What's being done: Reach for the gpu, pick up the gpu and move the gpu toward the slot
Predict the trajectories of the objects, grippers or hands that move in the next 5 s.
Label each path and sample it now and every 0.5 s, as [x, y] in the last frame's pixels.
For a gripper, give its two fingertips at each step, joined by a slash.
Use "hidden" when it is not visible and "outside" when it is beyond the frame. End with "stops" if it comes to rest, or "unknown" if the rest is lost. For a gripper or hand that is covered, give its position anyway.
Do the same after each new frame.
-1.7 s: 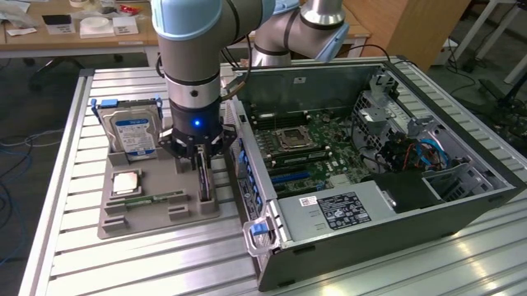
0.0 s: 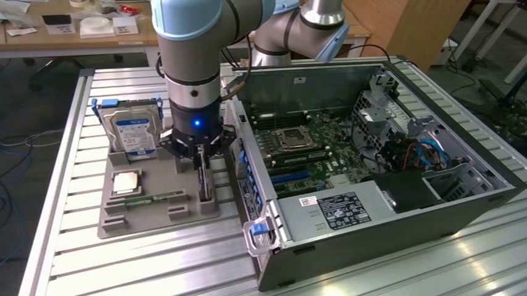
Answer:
graphics card: [204, 170] [204, 170] [203, 171] [202, 171] [202, 171] [201, 169] [201, 166] [200, 163] [200, 162] [200, 160] [199, 155]
gripper: [206, 165]/[198, 166] [205, 165]/[196, 166] [204, 165]/[196, 166] [204, 165]/[195, 166] [204, 165]/[195, 166] [204, 164]/[195, 166] [203, 161]/[195, 162] [203, 156]/[194, 158] [203, 155]/[194, 157] [202, 154]/[194, 155] [202, 149]/[193, 151]

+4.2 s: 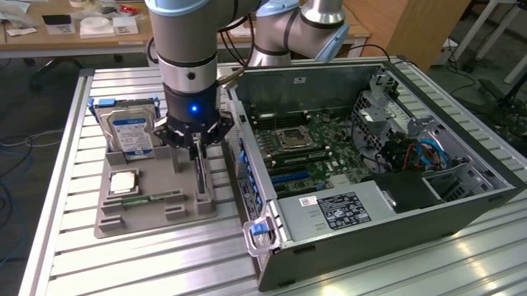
graphics card: [200, 162] [200, 158] [199, 153] [198, 146] [198, 139] [197, 130] [196, 122] [196, 113] [195, 105] [194, 99] [194, 97]
gripper: [203, 155]/[194, 156] [202, 152]/[193, 153] [202, 147]/[193, 148] [201, 141]/[192, 142] [200, 133]/[191, 134] [200, 125]/[189, 126] [199, 115]/[188, 117] [198, 107]/[187, 108] [197, 99]/[186, 100] [197, 94]/[185, 95] [196, 89]/[185, 90]

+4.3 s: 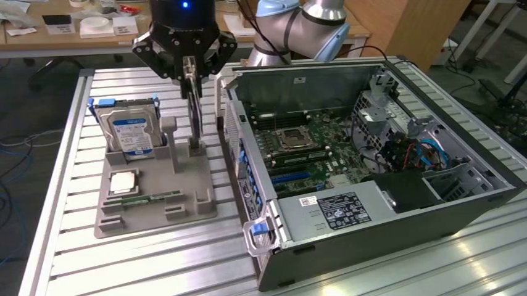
graphics card: [194, 99] [194, 98] [194, 96] [194, 94] [194, 92] [201, 91] [211, 90] [223, 89] [236, 88] [248, 86] [261, 85]
gripper: [197, 95]/[186, 96] [196, 91]/[185, 91] [196, 88]/[185, 89] [196, 88]/[185, 89] [197, 88]/[185, 89] [202, 88]/[191, 89] [212, 87]/[201, 88] [224, 86]/[213, 86] [236, 84]/[225, 85] [249, 83]/[238, 84] [260, 82]/[250, 83]

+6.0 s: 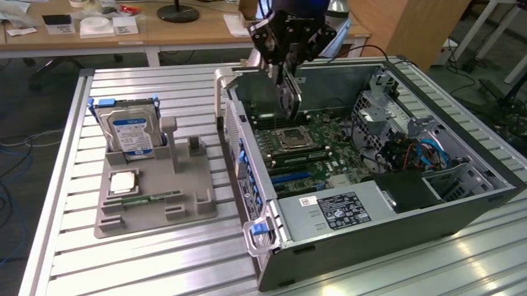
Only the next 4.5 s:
graphics card: [287, 83] [299, 82] [311, 82] [322, 81] [333, 81] [341, 80] [348, 79] [355, 79] [364, 78] [372, 77]
gripper: [286, 80]/[276, 81] [297, 79]/[288, 80] [309, 78]/[301, 79] [320, 77]/[312, 78] [330, 76]/[322, 77] [340, 75]/[332, 76] [347, 75]/[339, 75] [355, 74]/[348, 75] [365, 73]/[358, 74] [373, 73]/[366, 73]

